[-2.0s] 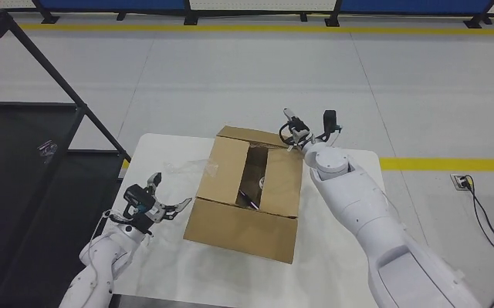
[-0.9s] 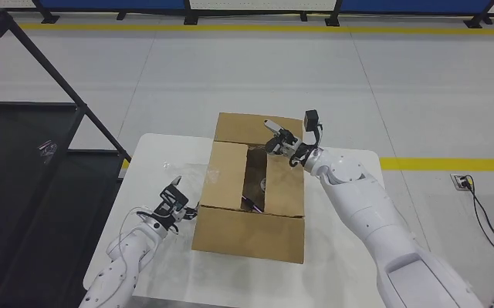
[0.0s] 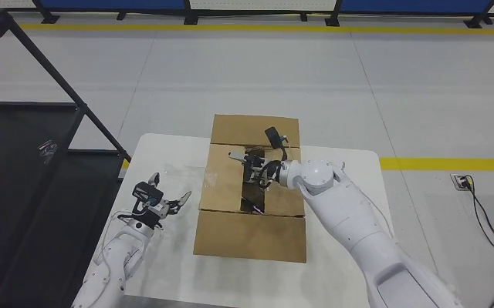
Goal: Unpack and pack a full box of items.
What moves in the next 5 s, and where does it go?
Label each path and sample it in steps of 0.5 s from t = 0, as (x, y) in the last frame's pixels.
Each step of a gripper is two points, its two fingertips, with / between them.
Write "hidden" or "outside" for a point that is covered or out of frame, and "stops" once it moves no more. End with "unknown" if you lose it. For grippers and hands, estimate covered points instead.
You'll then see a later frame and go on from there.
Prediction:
robot's left gripper: (153, 172)/(192, 193) (153, 173)/(192, 194) (150, 177)/(191, 206) (162, 180)/(202, 212) (156, 170)/(200, 194) (124, 172)/(171, 186) (124, 171)/(170, 185) (127, 169)/(176, 189) (164, 179)/(211, 219) (197, 173)/(235, 215) (197, 173)/(235, 215)
robot's right gripper: (230, 152)/(246, 173) (229, 151)/(242, 173) (222, 132)/(228, 158) (202, 128)/(209, 150) (189, 141)/(197, 160) (207, 137)/(209, 155) (221, 133)/(220, 152) (230, 136)/(230, 150) (276, 158)/(263, 156) (293, 169)/(277, 163) (293, 169)/(277, 163)

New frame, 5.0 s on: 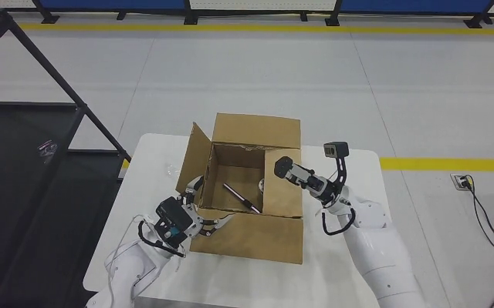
robot's left gripper: (197, 173)/(235, 215) (231, 173)/(272, 215) (251, 169)/(292, 198) (243, 170)/(282, 178) (250, 185)/(282, 182) (261, 190)/(292, 187) (267, 184)/(296, 181) (267, 179)/(297, 178) (272, 171)/(302, 170) (278, 168)/(307, 164) (281, 169)/(309, 166)
robot's right gripper: (293, 169)/(277, 163) (322, 188)/(297, 166) (401, 232)/(338, 186) (378, 235)/(325, 188) (372, 231)/(326, 187) (361, 204)/(329, 176) (359, 194)/(331, 170) (353, 178)/(338, 165) (328, 197)/(332, 198) (309, 204)/(309, 206) (306, 204)/(305, 203)

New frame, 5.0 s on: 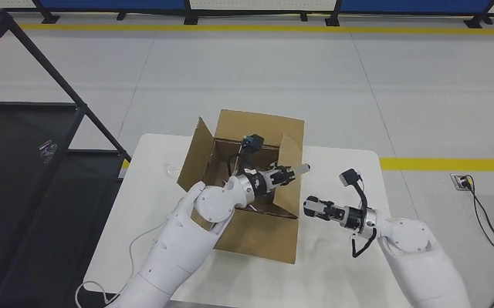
round metal part: hidden hidden hidden hidden (266, 186) (266, 186) hidden (266, 186) (266, 186) (266, 186) (261, 177)
robot's left gripper: (281, 169)/(309, 166) (297, 173)/(327, 173) (309, 186)/(345, 188) (314, 180)/(347, 180) (262, 141)/(284, 138) (173, 168)/(178, 165) (175, 174)/(177, 172) (134, 172)/(119, 162) stops
robot's right gripper: (306, 204)/(305, 203) (392, 178)/(369, 171) (434, 213)/(397, 187) (432, 198)/(397, 185) (351, 200)/(356, 171) (231, 207)/(263, 168) (224, 210)/(255, 172) (238, 194)/(273, 176) (244, 192)/(279, 178) (247, 193)/(281, 181) (251, 182)/(264, 178)

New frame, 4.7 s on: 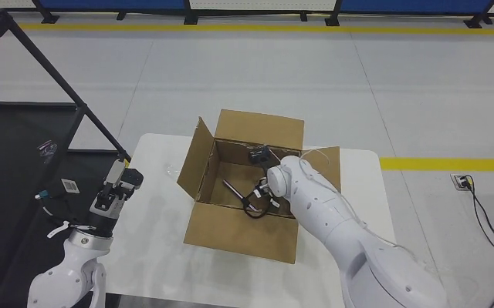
round metal part: (266, 186) (257, 171) (262, 161) (324, 173) (356, 192) (356, 200) stops
robot's left gripper: (134, 172)/(119, 162) (134, 172)/(119, 162) (134, 172)/(119, 162) (134, 172)/(119, 162) (134, 172)/(119, 162) (134, 172)/(119, 162) (134, 172)/(119, 162) (134, 172)/(119, 162) (118, 175)/(98, 165) (110, 181)/(86, 171) (112, 180)/(89, 169)
robot's right gripper: (252, 190)/(276, 182) (246, 175)/(258, 170) (240, 160)/(252, 154) (298, 169)/(315, 167) (358, 192)/(374, 198) (349, 195)/(363, 201) (340, 190)/(377, 206) (343, 145)/(391, 164) (233, 177)/(271, 155) (220, 204)/(253, 182) (221, 220)/(251, 194)

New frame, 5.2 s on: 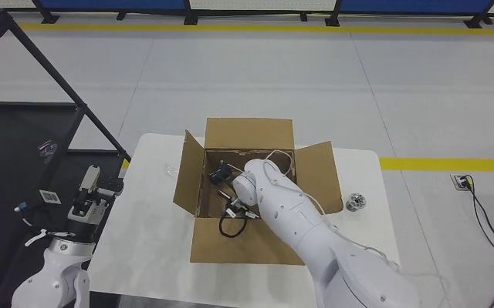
metal rod with black band: (240, 207) (240, 207) (241, 208) (244, 211) (242, 206) (244, 208) (246, 210) (244, 192) (240, 182) (248, 180) (264, 180)
robot's left gripper: (115, 180)/(93, 168) (111, 180)/(88, 167) (110, 179)/(83, 168) (110, 180)/(83, 168) (109, 180)/(81, 168) (109, 180)/(81, 168) (108, 181)/(81, 168) (109, 179)/(82, 167) (114, 176)/(88, 165) (114, 176)/(89, 164) (116, 179)/(91, 168)
robot's right gripper: (221, 216)/(252, 192) (225, 218)/(256, 194) (225, 224)/(252, 195) (231, 225)/(250, 205) (242, 212)/(252, 204) (241, 213)/(251, 204) (246, 210)/(250, 207) (239, 192)/(241, 191) (236, 179)/(238, 178) (244, 188)/(247, 186) (262, 187)/(265, 185)

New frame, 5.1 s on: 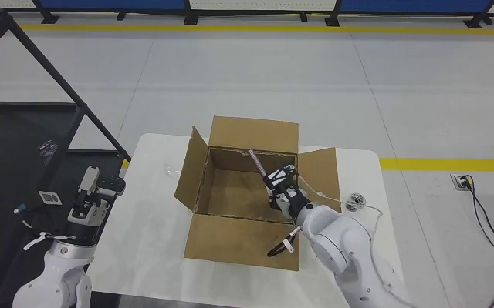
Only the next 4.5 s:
metal rod with black band: (267, 180) (302, 203) (336, 225) (364, 243) (364, 240) stops
robot's left gripper: (117, 179)/(92, 168) (119, 179)/(95, 169) (134, 176)/(114, 165) (139, 176)/(121, 165) (137, 178)/(119, 167) (138, 177)/(120, 166) (137, 176)/(119, 165) (129, 176)/(108, 165) (91, 186)/(62, 173) (97, 187)/(69, 175)
robot's right gripper: (266, 185)/(269, 183) (314, 182)/(318, 181) (377, 231)/(381, 232) (361, 238)/(364, 240) (364, 234)/(367, 235) (354, 219)/(387, 235) (348, 209)/(382, 217) (345, 194)/(365, 200) (323, 180)/(345, 187) (303, 176)/(328, 183)

